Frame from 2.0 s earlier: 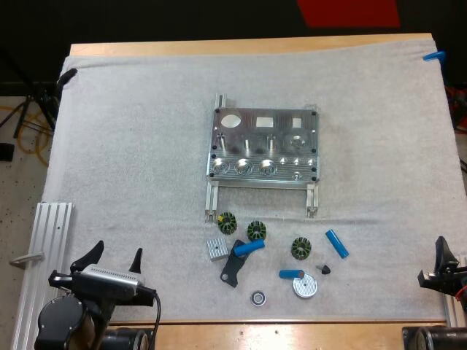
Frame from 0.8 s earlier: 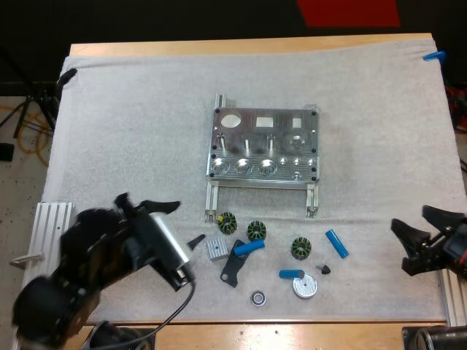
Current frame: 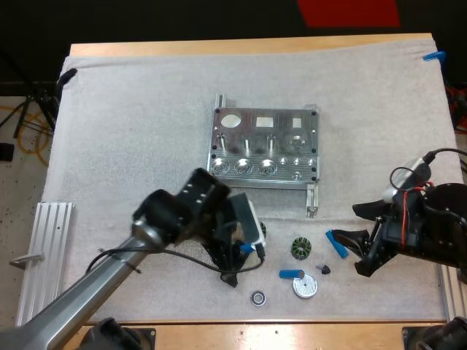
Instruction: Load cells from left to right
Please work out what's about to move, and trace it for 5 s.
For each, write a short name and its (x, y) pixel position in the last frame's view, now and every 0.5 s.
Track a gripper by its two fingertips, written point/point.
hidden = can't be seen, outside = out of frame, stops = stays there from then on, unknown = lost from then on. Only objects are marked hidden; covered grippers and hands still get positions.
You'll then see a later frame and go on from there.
blue cylindrical battery cell: (249, 247) (249, 247) (249, 247) (249, 247) (251, 244) (252, 242) (254, 244) (257, 248) hidden hidden (254, 268)
robot's left gripper: (238, 219)/(253, 247) (249, 227)/(261, 254) (251, 229)/(263, 254) (251, 233)/(261, 254) (251, 232)/(261, 253) (254, 228)/(264, 249) (255, 226)/(266, 248) (254, 225)/(267, 252) (267, 243)/(271, 256) (259, 250)/(264, 275) (265, 249)/(263, 273)

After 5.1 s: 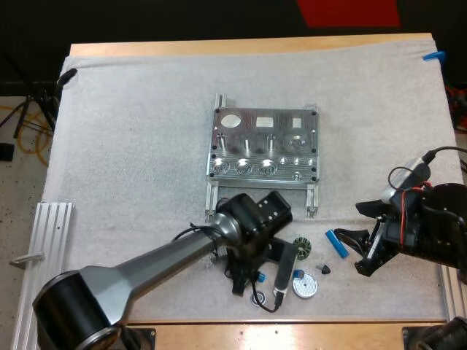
blue cylindrical battery cell: (254, 268) (255, 267) (257, 265) hidden hidden (257, 217) hidden hidden hidden hidden (285, 141)
robot's left gripper: (267, 253)/(264, 277) (266, 250)/(263, 273) (265, 256)/(264, 266) (265, 234)/(267, 245) (253, 213)/(256, 225) (257, 207)/(261, 220) (268, 201)/(272, 214) (271, 201)/(275, 214) (270, 201)/(275, 215) (238, 176)/(267, 215) (203, 180)/(241, 211)
robot's right gripper: (339, 233)/(356, 202) (339, 233)/(356, 202) (339, 233)/(356, 202) (352, 192)/(380, 167) (320, 201)/(341, 180) (286, 208)/(296, 188) (277, 208)/(285, 189) (269, 210)/(274, 199) (270, 207)/(274, 200) (293, 166)/(301, 158) (288, 144)/(296, 136)

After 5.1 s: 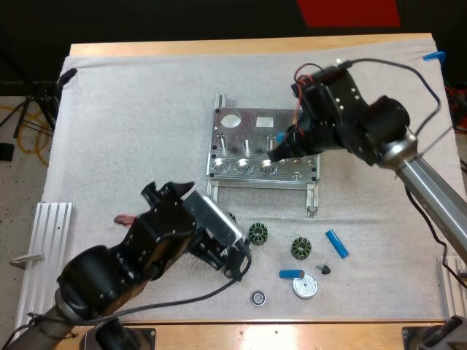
blue cylindrical battery cell: (285, 141) hidden hidden hidden hidden hidden hidden hidden (283, 156) stops
robot's left gripper: (195, 187)/(234, 216) (193, 184)/(233, 212) (193, 183)/(233, 212) (193, 183)/(233, 212) (193, 183)/(233, 212) (193, 183)/(233, 212) (193, 183)/(233, 212) (193, 183)/(233, 212) (193, 183)/(233, 212) (193, 183)/(233, 212) (241, 213)/(268, 252)
robot's right gripper: (285, 137)/(293, 129) (281, 138)/(288, 130) (283, 150)/(289, 142) (284, 155)/(290, 147) (283, 156)/(289, 148) (283, 156)/(288, 149) (280, 154)/(286, 146) (279, 158)/(293, 139) (276, 139)/(299, 113) (316, 172)/(343, 145) (362, 244)/(391, 214)

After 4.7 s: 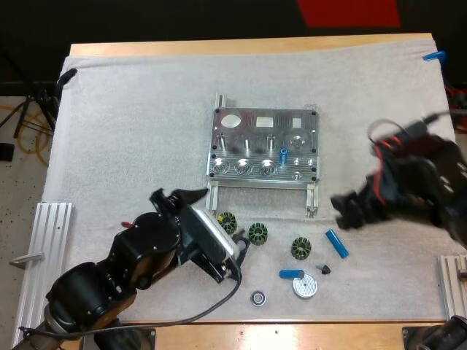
robot's left gripper: (210, 194)/(246, 228) (255, 219)/(276, 261) (281, 237)/(290, 279) (299, 260)/(300, 299) (299, 248)/(302, 285) (300, 253)/(303, 279) (306, 265)/(308, 292) (300, 261)/(302, 279) (298, 261)/(301, 283) (303, 264)/(304, 274) (305, 246)/(307, 256)
robot's right gripper: (335, 202)/(364, 173) (371, 265)/(398, 236) (370, 276)/(397, 249) (369, 276)/(396, 249) (369, 275)/(396, 248) (369, 275)/(396, 248) (369, 275)/(396, 248) (369, 275)/(396, 248) (368, 273)/(394, 246) (368, 273)/(394, 246) (369, 242)/(402, 219)

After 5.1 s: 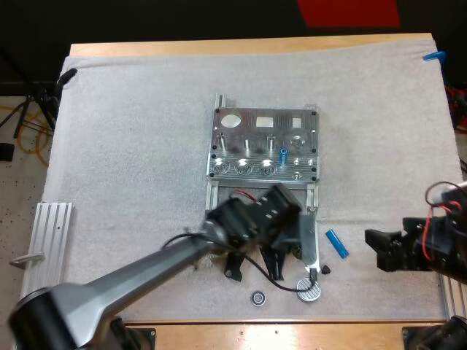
blue cylindrical battery cell: hidden hidden (271, 224) (277, 219) (281, 217) (281, 217) (283, 204) (283, 187) hidden hidden hidden
robot's left gripper: (302, 235)/(304, 245) (279, 216)/(283, 228) (264, 217)/(268, 230) (268, 213)/(271, 226) (275, 211)/(279, 224) (276, 211)/(279, 224) (261, 194)/(277, 232) (222, 195)/(248, 227) (223, 193)/(250, 223) stops
robot's right gripper: (367, 236)/(401, 214) (334, 219)/(361, 197) (294, 229)/(307, 206) (279, 229)/(287, 208) (279, 225)/(285, 209) (281, 219)/(285, 211) (281, 210)/(285, 203) (282, 177)/(290, 171) (291, 155)/(299, 147) (297, 158)/(304, 151) (301, 155)/(309, 148)

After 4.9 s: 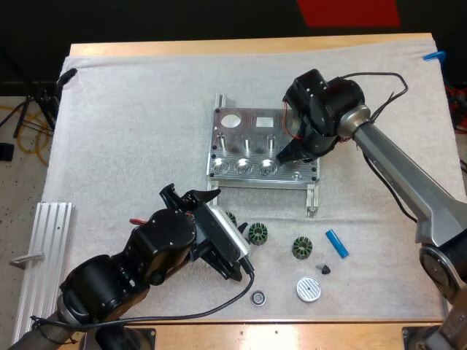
robot's right gripper: (304, 155)/(311, 148) (299, 158)/(306, 151) (299, 158)/(306, 151) (299, 154)/(306, 147) (296, 157)/(303, 150) (296, 156)/(303, 149) (299, 154)/(306, 147) (297, 157)/(304, 150) (297, 159)/(304, 152) (289, 167)/(313, 143) (298, 146)/(328, 118)

